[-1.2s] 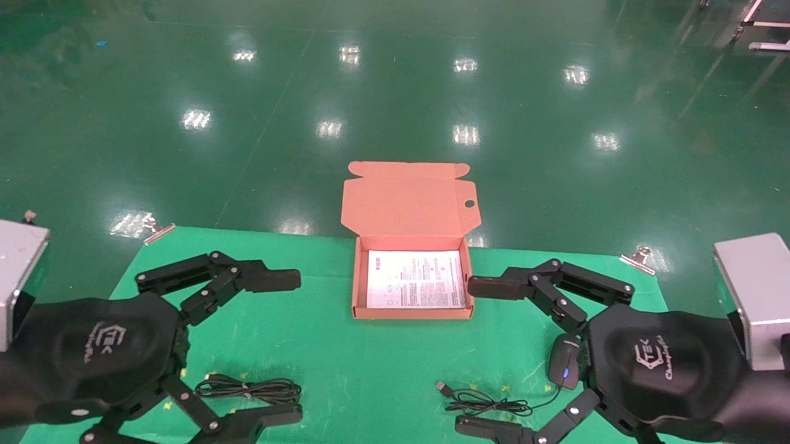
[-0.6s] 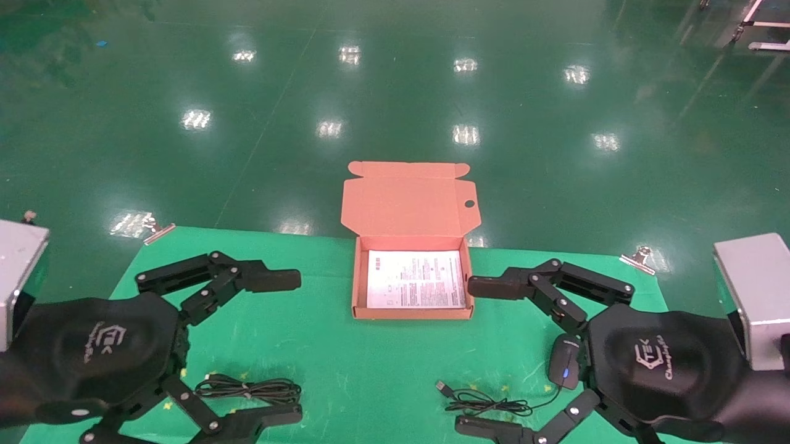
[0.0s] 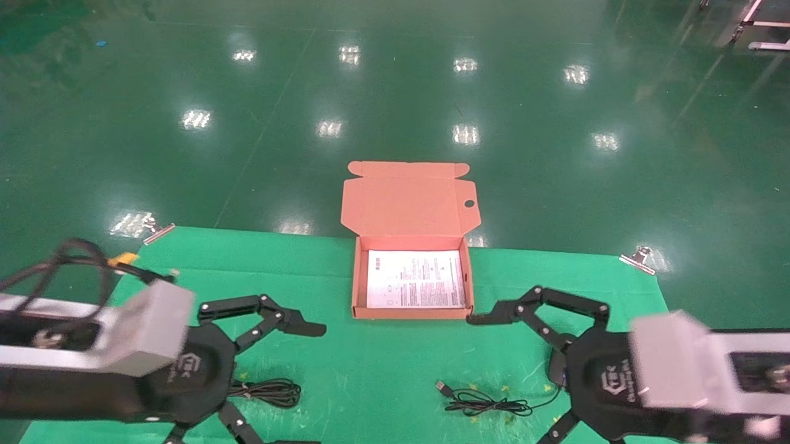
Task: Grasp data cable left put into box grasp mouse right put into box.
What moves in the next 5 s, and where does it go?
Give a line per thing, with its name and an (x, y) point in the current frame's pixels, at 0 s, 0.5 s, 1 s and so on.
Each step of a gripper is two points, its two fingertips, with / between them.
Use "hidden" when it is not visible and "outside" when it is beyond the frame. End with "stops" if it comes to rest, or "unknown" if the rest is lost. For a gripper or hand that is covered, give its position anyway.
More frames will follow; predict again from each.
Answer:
coiled black data cable: (248, 390) (248, 390) (248, 390) (248, 390) (248, 390) (248, 390) (248, 389) (251, 382) (254, 321) (268, 247) (294, 166)
black wired mouse: (565, 360) (565, 360) (565, 360) (565, 360) (565, 360) (565, 360) (565, 360) (565, 360) (543, 320) (499, 257) (431, 191)
robot's left gripper: (309, 438)/(316, 345) (276, 433)/(293, 364) (248, 417)/(265, 362) (248, 415)/(254, 365) (245, 414)/(248, 366) (245, 411)/(248, 368) (249, 405)/(251, 375) (251, 398)/(252, 384) (248, 366)/(249, 359) (271, 260)/(271, 253) (300, 175)/(300, 168)
robot's right gripper: (479, 436)/(476, 338) (511, 422)/(488, 355) (533, 418)/(504, 368) (523, 433)/(504, 381) (515, 429)/(501, 380) (513, 425)/(501, 381) (509, 419)/(500, 388) (505, 410)/(501, 396) (509, 367)/(509, 363) (491, 213)/(492, 209) (429, 125)/(429, 121)

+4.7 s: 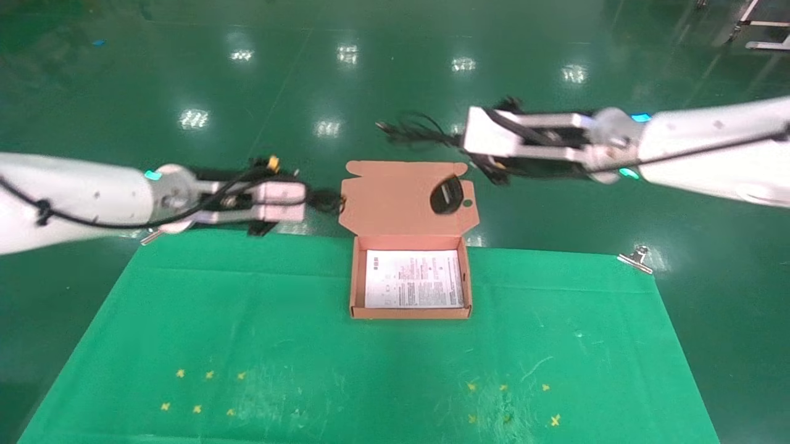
coiled black data cable: (290, 197) (296, 146) (269, 183) (236, 203) (236, 203) (236, 203) (260, 215) (343, 234) (381, 251) (411, 266) (409, 269)
black wired mouse: (447, 195) (421, 189) (433, 205) (421, 229) (380, 287) (390, 295) (402, 296) stops
robot's left gripper: (288, 218)/(289, 212) (299, 162)/(299, 155) (279, 183)/(279, 176) (245, 208)/(245, 202) (234, 214)/(234, 208) (233, 214)/(233, 208) (247, 220)/(248, 213) (313, 233)/(313, 227) (373, 258)/(374, 252) (404, 271)/(404, 265) (401, 266)/(402, 256)
robot's right gripper: (462, 165)/(462, 161) (420, 115)/(421, 111) (411, 128)/(412, 124) (402, 168)/(402, 165) (383, 213)/(384, 210) (400, 250)/(401, 248) (409, 257)/(411, 252) (452, 245)/(458, 230) (522, 233)/(537, 200) (546, 235)/(567, 190) (548, 232)/(570, 186)

